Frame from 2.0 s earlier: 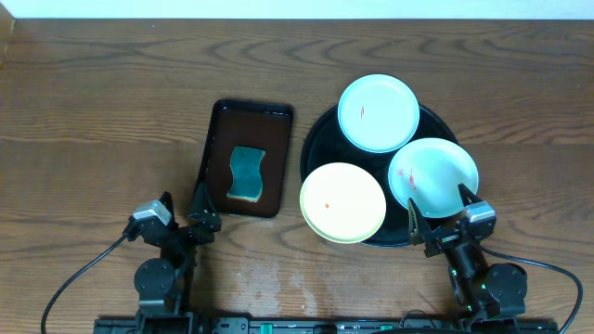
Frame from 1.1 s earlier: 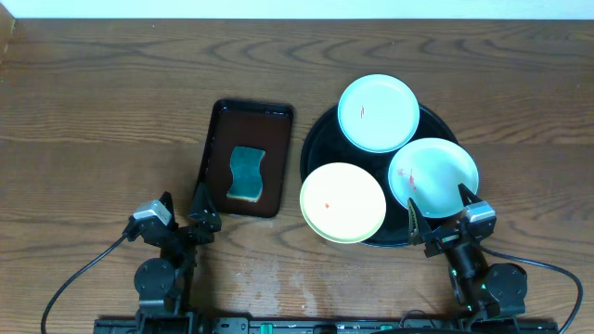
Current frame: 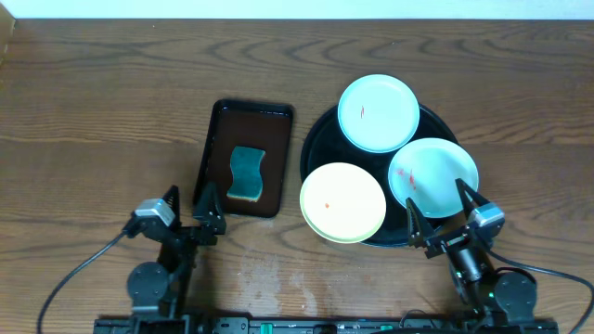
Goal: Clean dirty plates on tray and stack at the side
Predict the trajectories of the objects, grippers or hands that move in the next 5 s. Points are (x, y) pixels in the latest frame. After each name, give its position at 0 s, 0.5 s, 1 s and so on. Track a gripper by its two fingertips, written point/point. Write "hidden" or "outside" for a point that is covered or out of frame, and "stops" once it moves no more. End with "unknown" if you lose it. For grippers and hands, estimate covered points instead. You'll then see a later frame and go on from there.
green and yellow sponge: (246, 173) (246, 173) (246, 173) (248, 172) (249, 172) (250, 172) (251, 173) (245, 169) (243, 166) (255, 161) (288, 158)
yellow plate: (343, 202) (343, 202) (343, 202) (343, 202) (343, 202) (343, 202) (343, 202) (343, 202) (343, 200) (347, 191) (352, 186)
robot's left gripper: (174, 187)/(210, 183) (175, 161)/(213, 150) (206, 172)/(237, 164) (232, 166)/(250, 166) (234, 163)/(253, 163) (231, 165)/(254, 164) (248, 175)/(250, 175) (238, 164)/(241, 164) (236, 165)/(239, 164) (244, 162)/(247, 162) (299, 158)/(302, 159)
robot's right gripper: (410, 198)/(455, 181) (407, 152)/(454, 139) (384, 144)/(421, 141) (369, 153)/(402, 146) (368, 158)/(400, 151) (368, 160)/(400, 154) (375, 169)/(408, 165) (379, 186)/(403, 187) (372, 204)/(382, 204) (390, 187)/(390, 187) (393, 185)/(393, 185)

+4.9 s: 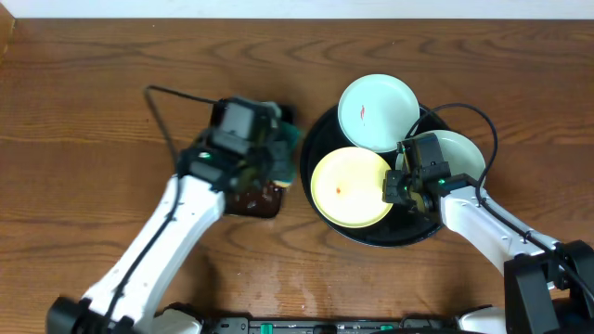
green and yellow sponge: (284, 156) (302, 166) (320, 177) (342, 181) (364, 182) (347, 184) (332, 176) (333, 179) (337, 186) (303, 184) (269, 183)
pale blue plate: (440, 170) (438, 172) (437, 175) (439, 177) (443, 179) (444, 179) (441, 185) stops
pale blue plate: (379, 113) (380, 114) (381, 114) (386, 114) (391, 114) stops
robot's left gripper: (282, 156)/(285, 156) (353, 181)/(356, 181) (321, 185)/(324, 185) (327, 164)/(329, 164) (365, 181)/(368, 181) (351, 191)/(353, 191) (314, 176)/(317, 176) (370, 194)/(372, 194) (329, 190)/(331, 190) (301, 174)/(304, 174) (261, 153)/(263, 152)

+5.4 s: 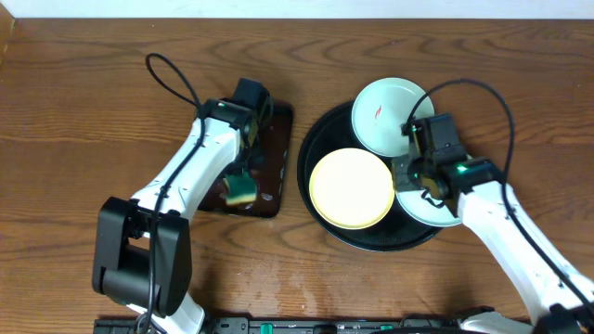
yellow plate: (352, 188) (351, 186) (350, 184) (357, 169) (363, 150) (359, 153) (364, 154) (366, 152) (369, 150) (374, 152) (432, 122)
robot's left gripper: (221, 168)/(243, 162) (225, 161)/(255, 154) (212, 160)/(252, 151) stops
robot's right gripper: (405, 167)/(405, 167) (393, 166)/(403, 164) (385, 173)/(385, 173) (405, 149)/(405, 149) (405, 137)/(405, 137) (389, 145)/(389, 145) (391, 144)/(391, 144) (391, 143)/(391, 143) (390, 133)/(390, 133) (386, 143)/(386, 143) (487, 133)/(487, 133)

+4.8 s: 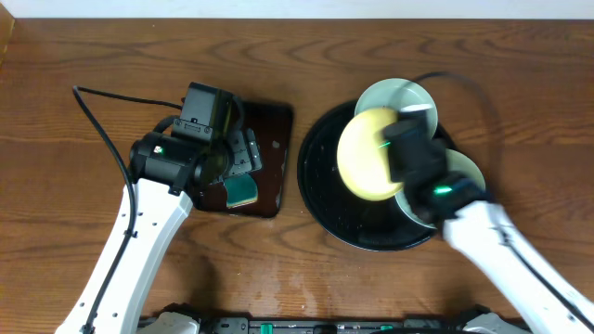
yellow plate: (377, 154) (495, 137) (546, 154) (541, 160) (535, 166) stops
pale blue plate: (439, 188) (439, 188) (439, 188) (439, 188) (439, 188) (420, 176) (376, 189) stops
pale blue plate: (395, 118) (395, 118) (395, 118) (395, 118) (395, 118) (382, 94) (381, 81) (381, 81) (381, 83) (380, 96) (380, 99)
robot's right gripper: (420, 142)/(420, 142) (566, 154)/(566, 154) (562, 188)/(571, 206) (481, 163)/(500, 178) (480, 180)/(493, 184) (475, 186)/(475, 186) (414, 185)/(419, 185) (389, 113)/(404, 112) (376, 99)/(378, 99) (369, 127)/(369, 127) (378, 114)/(387, 113)

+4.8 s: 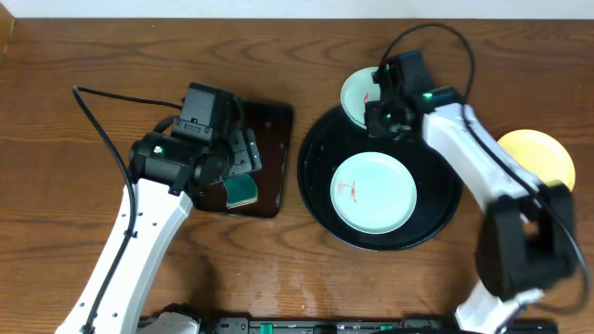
green and yellow sponge: (240, 181) (240, 181) (240, 181) (240, 181) (240, 181) (240, 181) (240, 181) (243, 180) (250, 177) (283, 172) (350, 190)
robot's left gripper: (212, 160)/(252, 151) (212, 160)/(252, 151) (212, 160)/(252, 151) (212, 160)/(252, 151) (212, 160)/(252, 151) (213, 161)/(253, 151) (208, 174)/(247, 166) (229, 185)/(247, 179) (242, 184)/(245, 183) (283, 164)/(286, 163) (353, 196)/(356, 196)
robot's right gripper: (370, 121)/(377, 121) (379, 96)/(383, 96) (359, 140)/(359, 140) (362, 138)/(371, 137) (409, 178)/(426, 179) (409, 192)/(409, 192) (414, 196)/(414, 196) (408, 194)/(408, 194) stops

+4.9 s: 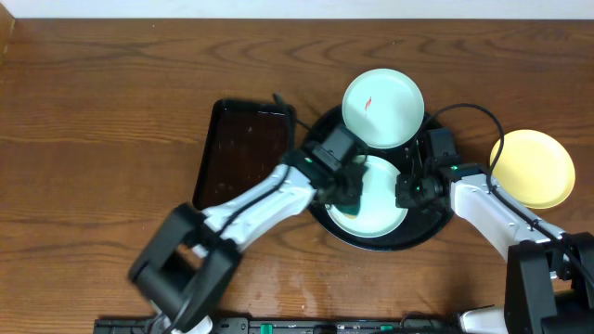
green and yellow sponge: (351, 191) (345, 187) (343, 185) (359, 199) (348, 197) (345, 183) (349, 179) (345, 185) (342, 192) (278, 170) (248, 168)
robot's left gripper: (349, 189)/(352, 190) (333, 195)/(335, 195) (340, 180)/(343, 180) (377, 204)/(380, 205) (334, 197)/(336, 197) (315, 173)/(318, 173) (360, 185)/(363, 185) (383, 213)/(386, 213) (340, 193)/(343, 193) (279, 155)/(282, 155) (228, 166)/(256, 162)

